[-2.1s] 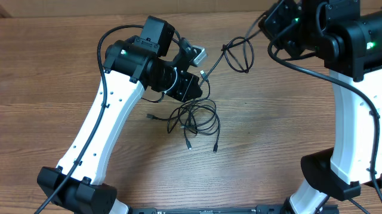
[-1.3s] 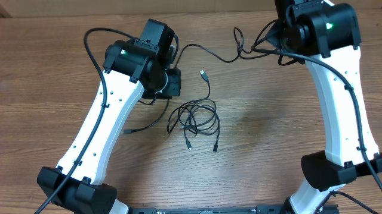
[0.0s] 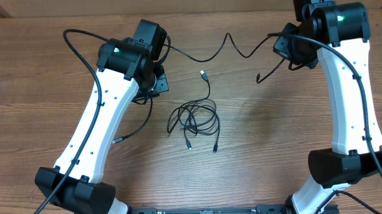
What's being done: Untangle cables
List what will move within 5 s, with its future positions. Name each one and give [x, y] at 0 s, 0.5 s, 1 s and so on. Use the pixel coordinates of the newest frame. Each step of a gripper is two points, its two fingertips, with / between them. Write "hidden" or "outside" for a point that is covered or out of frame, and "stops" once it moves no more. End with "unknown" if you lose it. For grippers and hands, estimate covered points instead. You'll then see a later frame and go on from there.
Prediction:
black cable with silver plugs: [202, 62] [210, 73] [215, 89] stops
robot's left gripper: [151, 92]/[151, 92] [149, 92]/[153, 91] [148, 92]/[153, 90] [131, 94]/[163, 87] [131, 93]/[155, 88] [141, 101]/[167, 106] [145, 98]/[168, 106] [147, 98]/[163, 103] [148, 99]/[165, 105] [146, 101]/[165, 108] [143, 98]/[164, 106]
robot's right gripper: [287, 56]/[287, 56] [284, 56]/[284, 56] [284, 57]/[284, 57] [284, 56]/[284, 56] [284, 56]/[284, 56] [284, 53]/[284, 53] [284, 53]/[284, 53] [283, 52]/[283, 52] stops

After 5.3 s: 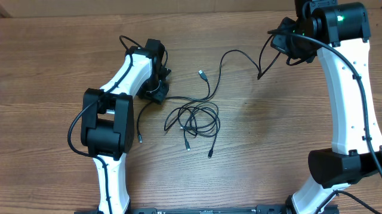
black cable with silver plugs: [215, 89] [212, 81] [214, 66] [221, 42] [257, 31] [289, 64] [302, 83] [299, 84] [295, 97] stops
robot's left gripper: [148, 99]/[160, 103] [153, 100]/[153, 100] [152, 85]/[153, 86] [153, 50]/[153, 50] [205, 43]/[206, 43] [249, 67]/[252, 67] [240, 74]/[270, 82] [216, 70]/[248, 77] [181, 63]/[222, 74] stops
robot's right gripper: [283, 49]/[283, 49] [283, 48]/[283, 48] [279, 41]/[279, 41] [274, 31]/[274, 31] [332, 36]/[332, 36] [372, 59]/[372, 59] [372, 60]/[372, 60] [375, 44]/[377, 48] [340, 42]/[359, 69] [281, 66]/[304, 84] [278, 84]/[298, 100]

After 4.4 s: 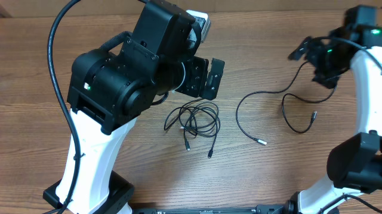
black cable with silver plugs: [294, 99] [294, 99] [294, 99] [294, 99] [294, 99] [294, 99] [293, 99] [292, 99] [289, 99] [295, 92] [322, 67]
robot's right gripper: [289, 60]/[312, 79] [279, 82]/[300, 98] [274, 88]/[291, 104] [266, 87]/[286, 105] [277, 68]/[302, 85] [270, 86]/[293, 100] [271, 81]/[288, 95] [273, 85]/[289, 98] [274, 89]/[284, 97] [283, 92]/[283, 92] [339, 38]/[339, 38]

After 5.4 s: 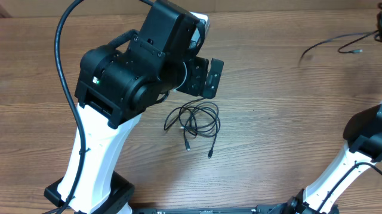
black cable with silver plugs: [352, 42] [339, 56] stops
robot's right gripper: outside [365, 25]/[377, 53] [337, 48]/[353, 68] [297, 52]/[320, 66] [294, 56]/[317, 67] [288, 60]/[306, 66] [291, 55]/[301, 59] [298, 41]/[316, 53] [377, 67]/outside outside [379, 73]/outside

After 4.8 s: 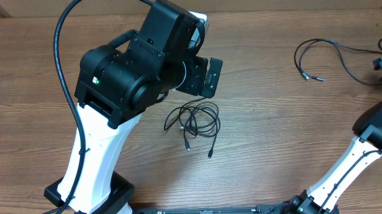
black cable with silver plugs: [337, 56] [337, 56] [337, 56] [333, 50] [333, 49] [332, 49] [332, 49] [332, 49] [333, 47] [334, 41] [335, 40]
robot's right gripper: [380, 71]/outside [377, 77]/outside [379, 84]/outside [378, 55]/[380, 61] [374, 37]/outside [317, 46]/[332, 62] [306, 65]/[311, 69] [310, 73]/[310, 73] [304, 76]/[305, 77] [308, 59]/[308, 59] [337, 38]/[344, 46]

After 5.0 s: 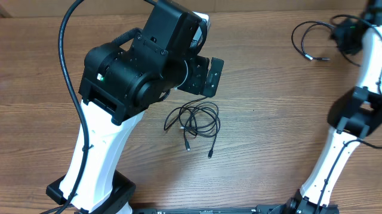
robot's left gripper: [178, 63]/[218, 74] [178, 63]/[218, 74] [178, 63]/[218, 74] [178, 63]/[218, 74] [178, 63]/[218, 74] [177, 62]/[217, 74] [147, 52]/[187, 54] [134, 74]/[171, 73] [117, 100]/[157, 99] [108, 145]/[147, 143] [116, 144]/[152, 136]
robot's right gripper: [337, 38]/[344, 46] [371, 73]/[374, 77] [367, 75]/[367, 75] [362, 66]/[363, 67] [352, 57]/[355, 62] outside [333, 46]/[347, 66] [229, 77]/[255, 85] [211, 100]/[241, 97] [244, 148]/[275, 139] [224, 112]/[254, 113]

